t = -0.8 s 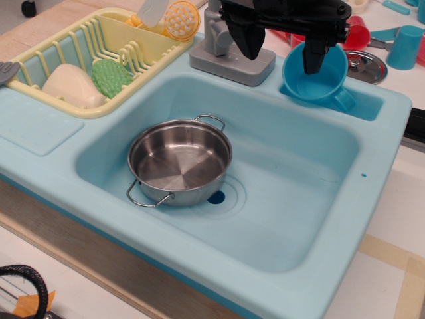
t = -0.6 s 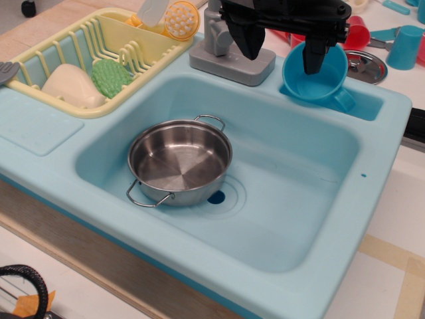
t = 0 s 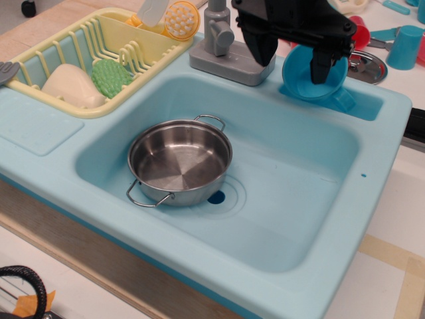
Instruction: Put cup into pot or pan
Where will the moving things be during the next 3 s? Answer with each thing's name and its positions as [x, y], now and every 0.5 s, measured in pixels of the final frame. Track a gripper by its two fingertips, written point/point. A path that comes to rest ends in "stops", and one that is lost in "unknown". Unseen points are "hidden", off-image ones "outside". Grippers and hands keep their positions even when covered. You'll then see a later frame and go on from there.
blue plastic cup with handle: [317, 75] [326, 74] [338, 68] [318, 64] [260, 71] [207, 109] [175, 159]
black robot gripper: [264, 66]/[319, 83] [285, 64]/[332, 80] [297, 69]/[321, 75] [276, 71]/[292, 70] [217, 81]/[234, 76] [164, 103]/[190, 99] [130, 120]/[171, 119]

